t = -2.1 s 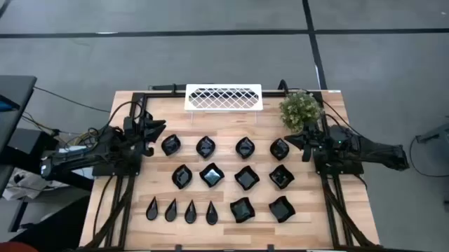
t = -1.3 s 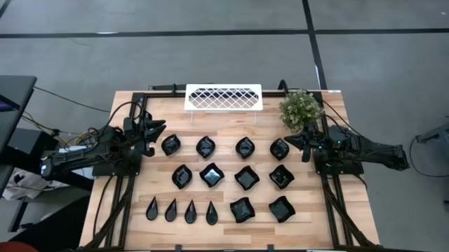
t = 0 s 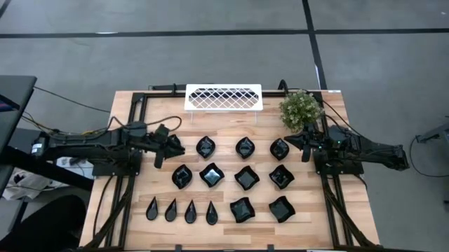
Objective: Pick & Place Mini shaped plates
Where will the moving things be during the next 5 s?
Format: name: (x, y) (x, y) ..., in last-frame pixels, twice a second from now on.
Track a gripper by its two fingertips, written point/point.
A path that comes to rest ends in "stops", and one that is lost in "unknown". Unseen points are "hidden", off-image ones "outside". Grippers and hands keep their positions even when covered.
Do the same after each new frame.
robot's left gripper: (185, 151)/(185, 154) (185, 164)/(186, 165) (180, 179)/(181, 180) (181, 189)/(183, 190) (160, 203)/(163, 204) (147, 210)/(151, 212) (148, 210)/(151, 212) (148, 209)/(152, 211) (147, 205)/(151, 206) stops

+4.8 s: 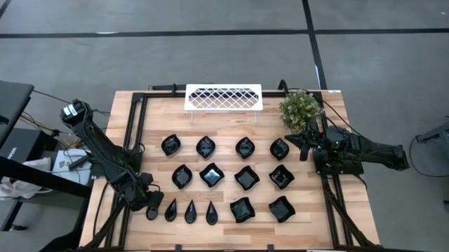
black teardrop mini plate: (152, 209) (152, 209) (153, 209) (153, 209) (153, 210) (159, 205) (168, 198) (188, 172) (200, 141) (203, 119) (204, 99)
robot's left gripper: (146, 203)/(152, 205) (147, 204)/(152, 206) (147, 204)/(152, 205) (150, 206)/(151, 206) (150, 206)/(151, 206) (151, 207)/(151, 207) (163, 197)/(163, 197) (189, 167)/(189, 167) (198, 135)/(198, 135) (203, 109)/(203, 109) (202, 93)/(202, 93)

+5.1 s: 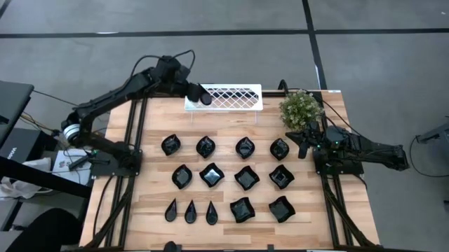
robot's left gripper: (201, 91)/(201, 92) (194, 85)/(194, 85) (194, 92)/(194, 92) (191, 92)/(192, 92) (193, 94)/(193, 94) (193, 95)/(194, 95) (192, 94)/(194, 94) (189, 91)/(192, 90) (189, 90)/(192, 90) (190, 91)/(193, 91) (192, 96)/(195, 97)

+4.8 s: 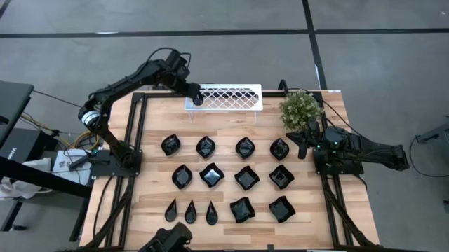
black teardrop mini plate: (197, 97) (197, 96) (197, 96) (197, 96) (194, 98) (186, 109) (178, 121) (170, 142) (163, 163) (160, 171) (161, 171)
robot's left gripper: (190, 95)/(193, 96) (193, 95)/(195, 96) (192, 95)/(195, 95) (193, 95)/(195, 96) (194, 95)/(195, 95) (193, 89)/(194, 89) (179, 111)/(179, 111) (168, 145)/(168, 145) (162, 165)/(163, 165) (159, 170)/(159, 171) (159, 169)/(159, 169)

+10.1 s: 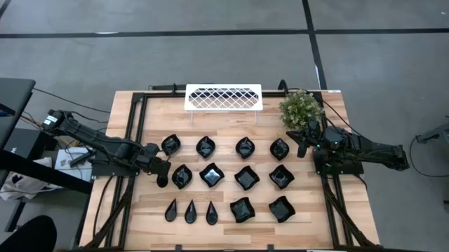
black teardrop mini plate: (163, 176) (163, 178) (164, 180) (168, 176) (161, 183) (155, 186) (155, 187) (161, 181) (173, 169) stops
robot's left gripper: (160, 170)/(160, 170) (161, 171)/(161, 171) (162, 174)/(162, 174) (167, 169)/(167, 169) (159, 175)/(159, 175) (158, 178)/(158, 178) (154, 179)/(154, 179) (158, 174)/(158, 174) (172, 159)/(172, 159) (175, 157)/(175, 157) (174, 161)/(174, 161)
robot's right gripper: (286, 133)/(286, 133) (286, 133)/(286, 133) (286, 133)/(286, 133) (281, 140)/(281, 140) (278, 146)/(278, 146) (278, 145)/(278, 145) (278, 145)/(278, 145) (277, 144)/(277, 144) (270, 150)/(270, 150) (260, 157)/(260, 157) (248, 160)/(248, 160)

